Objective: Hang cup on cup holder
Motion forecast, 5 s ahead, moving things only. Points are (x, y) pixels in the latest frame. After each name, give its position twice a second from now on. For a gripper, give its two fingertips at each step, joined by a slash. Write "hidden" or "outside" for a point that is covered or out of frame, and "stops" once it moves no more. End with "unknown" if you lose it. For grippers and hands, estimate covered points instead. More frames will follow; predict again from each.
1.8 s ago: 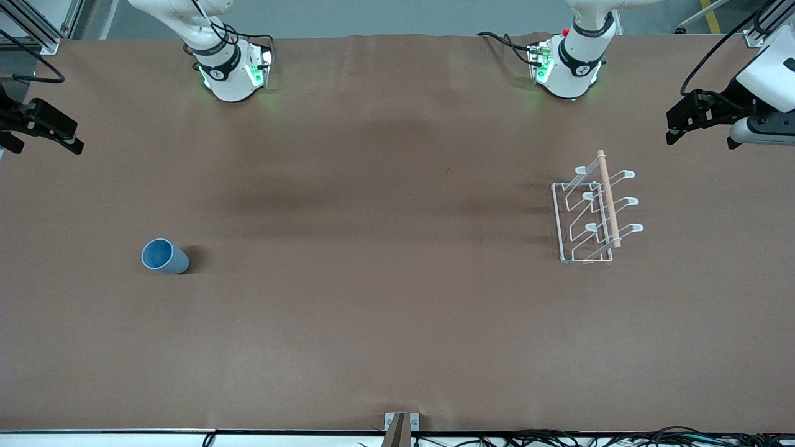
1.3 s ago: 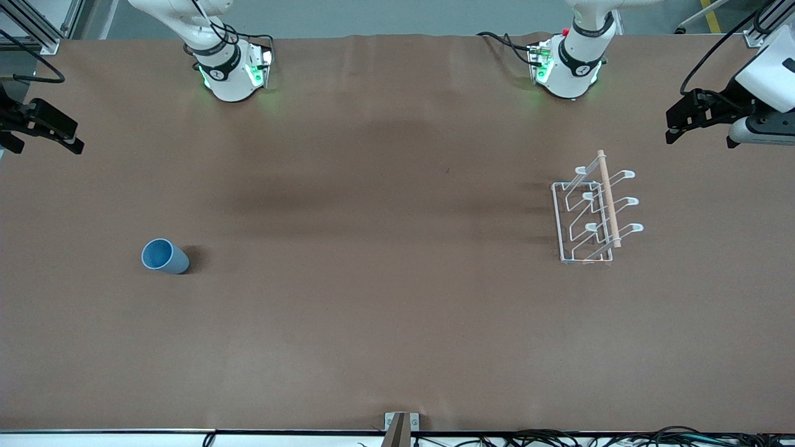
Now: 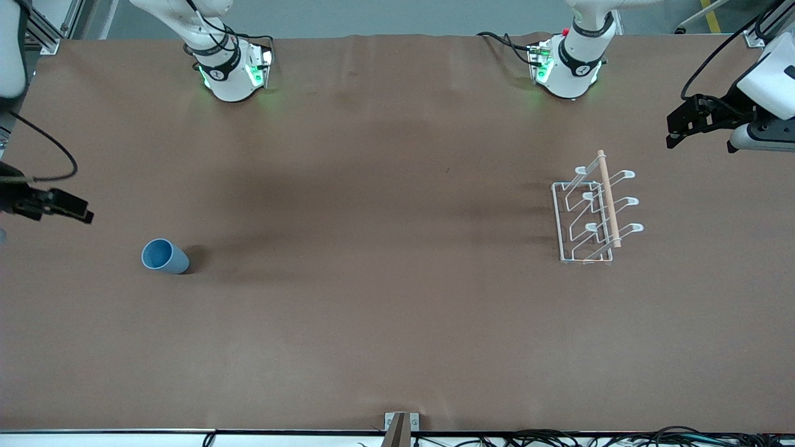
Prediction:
blue cup: (165, 257) (165, 257) (165, 257) (165, 257) (165, 257) (176, 248) (215, 223) (253, 190) (268, 162) (276, 145) (283, 137)
robot's left gripper: (671, 145)/(727, 148) (671, 145)/(727, 148) (670, 145)/(726, 149) (668, 145)/(724, 150) (667, 145)/(723, 150) (666, 145)/(721, 151) (649, 145)/(702, 153) (522, 123)/(568, 147) (396, 67)/(428, 103) (323, 74)/(348, 114) (293, 81)/(316, 122)
robot's right gripper: (43, 216)/(89, 220) (70, 246)/(109, 250) (89, 253)/(124, 256) (117, 256)/(148, 258) (144, 256)/(156, 257) (156, 254)/(157, 254) (199, 227)/(201, 227) (247, 191)/(247, 190) (263, 166)/(263, 165) (272, 151)/(272, 150) (279, 145)/(279, 144)

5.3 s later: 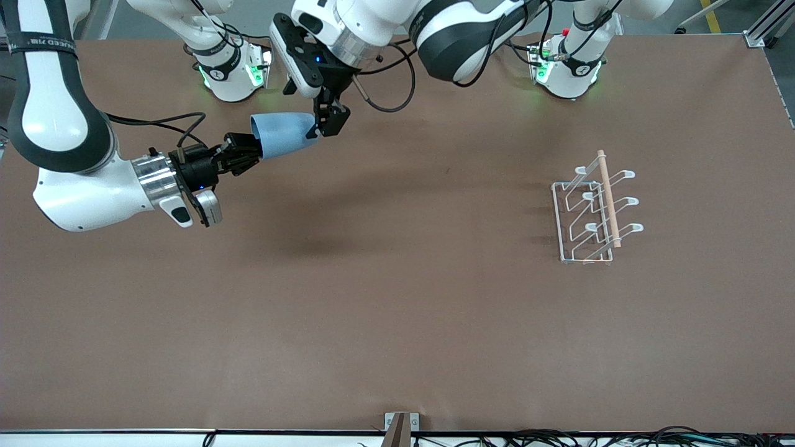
blue cup: (284, 133) (287, 126) (293, 128) (355, 146) (480, 184) (576, 208) (609, 210) (614, 209) (604, 219) (599, 218) (595, 223)
robot's left gripper: (287, 96)/(308, 136) (282, 107)/(302, 147) (284, 118)/(298, 147) (333, 129)/(349, 157) (473, 164)/(492, 191) (597, 192)/(613, 223) (625, 198)/(634, 229) (622, 197)/(627, 228) (615, 207)/(618, 237) (609, 206)/(613, 235) (608, 206)/(614, 240)
robot's right gripper: (280, 140)/(280, 139) (285, 132)/(285, 131) (284, 133)/(285, 132) (281, 142)/(282, 127) (251, 183)/(263, 165) (182, 216)/(208, 202) (80, 216)/(125, 209) (28, 171)/(82, 162) (36, 155)/(89, 153) (40, 146)/(92, 145) (41, 142)/(93, 141)

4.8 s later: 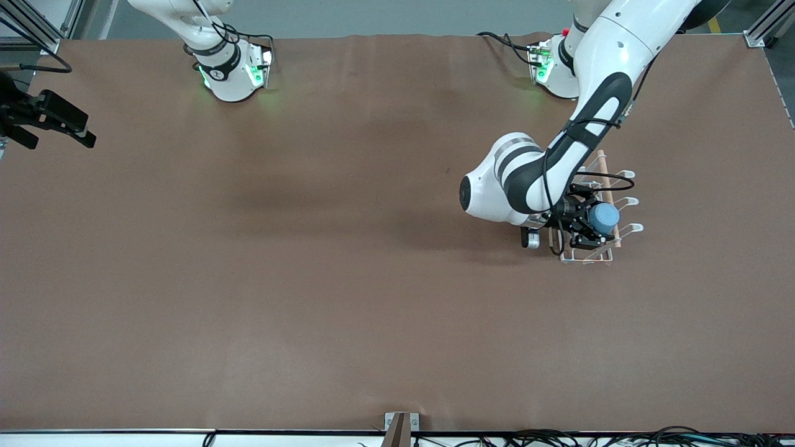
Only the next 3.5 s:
blue cup: (599, 220) (585, 229) stops
robot's left gripper: (609, 208)/(614, 237) (607, 208)/(617, 243) (573, 212)/(610, 234) (571, 228)/(620, 231) (642, 190)/(698, 186) (647, 138)/(699, 133) (652, 130)/(703, 127) (659, 135)/(712, 132)

